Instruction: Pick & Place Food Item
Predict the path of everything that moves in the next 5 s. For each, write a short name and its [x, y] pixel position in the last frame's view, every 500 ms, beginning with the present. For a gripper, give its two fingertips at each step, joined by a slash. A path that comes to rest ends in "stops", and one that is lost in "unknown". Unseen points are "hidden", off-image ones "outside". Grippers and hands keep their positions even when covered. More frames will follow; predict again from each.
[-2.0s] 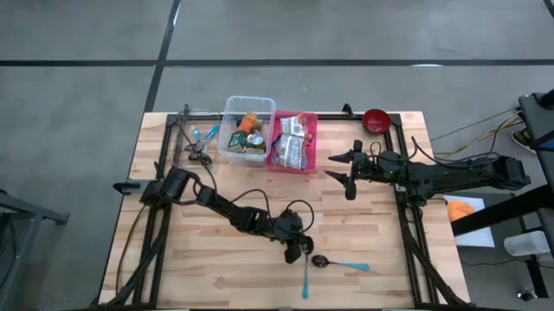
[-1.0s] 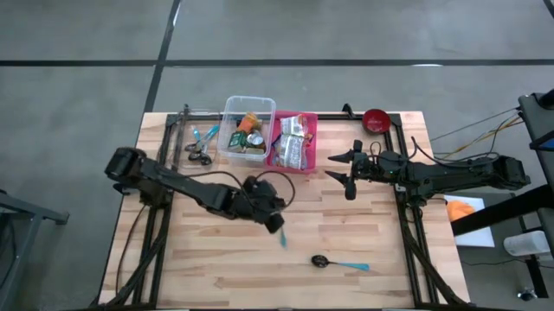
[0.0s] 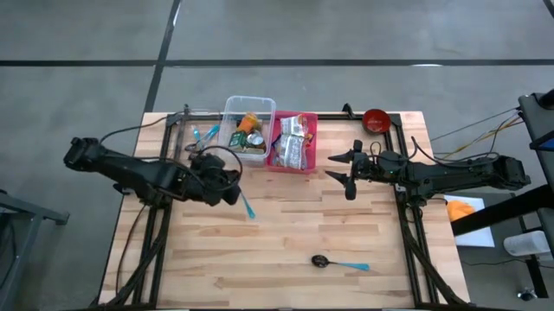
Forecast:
metal spoon with blue handle: [240, 193] [213, 163] [191, 139] [188, 140] [195, 143] [198, 145] [200, 149] stops
robot's left gripper: [235, 171]/[235, 172] [200, 142]/[200, 142] [170, 119]/[170, 119] [176, 121]/[176, 121] [181, 121]/[181, 121] [185, 124]/[185, 124] [184, 125]/[187, 125] [185, 125]/[188, 125] [195, 126]/[199, 126] [221, 133]/[231, 140] [257, 159]/[261, 173]

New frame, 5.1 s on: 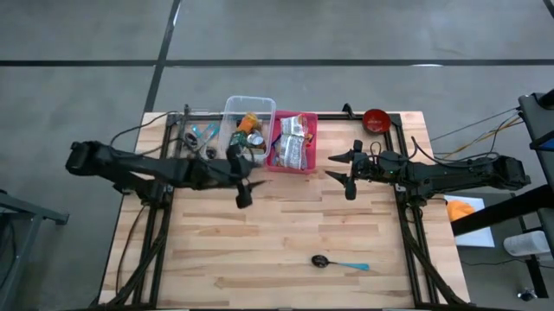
robot's left gripper: [261, 165]/[265, 180] [282, 204]/[278, 218] [296, 234]/[289, 244] [307, 245]/[299, 253] [317, 253]/[308, 257] [321, 259]/[312, 262] [324, 251]/[316, 261] [320, 262]/[312, 273] [321, 263]/[313, 275] [322, 261]/[316, 274] [321, 254]/[316, 267]

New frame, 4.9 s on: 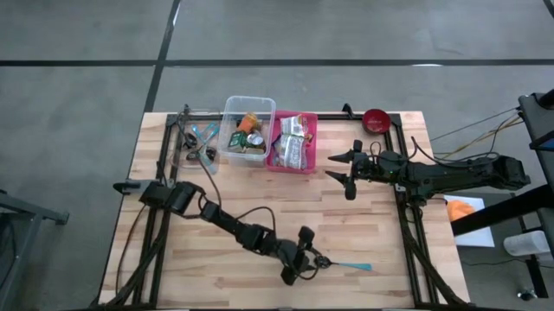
robot's left gripper: [322, 256]/[316, 269] [308, 242]/[302, 256] [260, 211]/[256, 227] [246, 202]/[244, 218] stops
robot's right gripper: [325, 171]/[328, 159] [325, 171]/[328, 159] [325, 171]/[328, 159] [325, 171]/[328, 159] [325, 170]/[328, 158] [326, 168]/[327, 158] [328, 217]/[326, 203] [326, 250]/[324, 236] [321, 252]/[319, 239] [316, 257]/[314, 244] [321, 252]/[320, 239]

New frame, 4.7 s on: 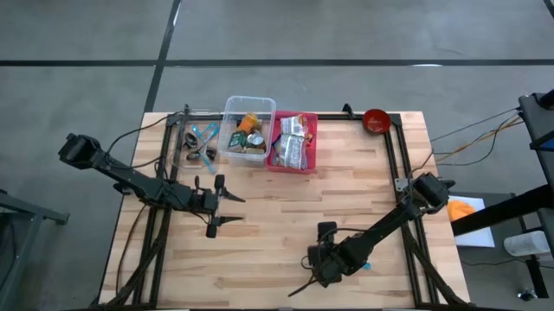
metal spoon with blue handle: [342, 264] [342, 264] hidden hidden [335, 267] [320, 268] [299, 264] [284, 257] [273, 248] [261, 240] [260, 238]
robot's right gripper: [318, 255]/[317, 242] [324, 251]/[324, 238] [324, 265]/[324, 251] [320, 263]/[320, 249] [315, 263]/[316, 250] [304, 252]/[307, 239] [292, 244]/[295, 232] [269, 236]/[272, 224] [253, 220]/[257, 208] [250, 219]/[253, 207] [261, 219]/[263, 205]

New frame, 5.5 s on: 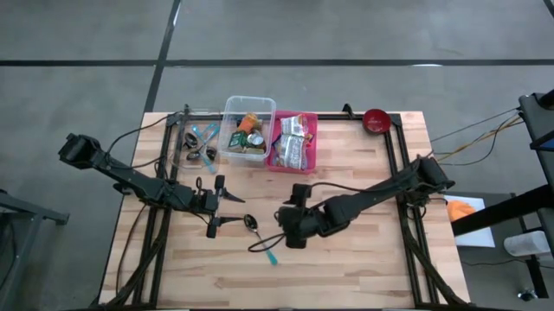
robot's left gripper: [245, 203]/[243, 219] [245, 203]/[243, 219] [245, 203]/[243, 219] [246, 204]/[244, 218] [237, 201]/[242, 212] [232, 206]/[241, 214] [236, 212]/[247, 218] [241, 213]/[250, 221] [245, 217]/[252, 225] [247, 219]/[253, 225] [250, 223]/[251, 223]
robot's right gripper: [280, 218]/[282, 204] [302, 226]/[302, 212] [303, 227]/[303, 213] [302, 227]/[302, 214] [300, 228]/[301, 214] [299, 229]/[299, 215] [297, 230]/[298, 215] [295, 230]/[296, 216] stops

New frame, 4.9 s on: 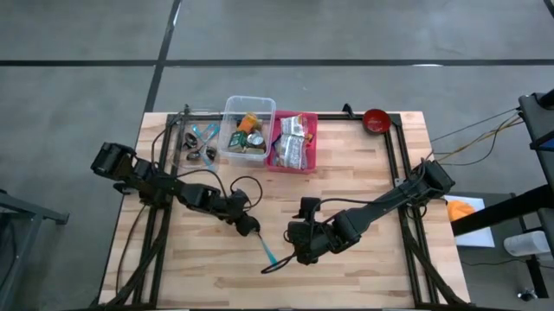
metal spoon with blue handle: [261, 239] [263, 241] [269, 230] [267, 211] [254, 179] [234, 145] [211, 124] [201, 123] [197, 130] [199, 133] [200, 135]
robot's left gripper: [250, 223]/[250, 223] [253, 223]/[253, 223] [258, 220]/[258, 220] [256, 195]/[256, 195] [238, 168]/[238, 168] [212, 139]/[212, 139] [188, 126]/[188, 126] [172, 121]/[172, 121] [174, 131]/[174, 131] [181, 138]/[181, 138] [181, 139]/[184, 139]
robot's right gripper: [293, 232]/[294, 217] [291, 232]/[293, 218] [291, 232]/[292, 218] [290, 233]/[291, 218] [290, 233]/[291, 218] [289, 233]/[291, 218] [282, 222]/[289, 210] stops

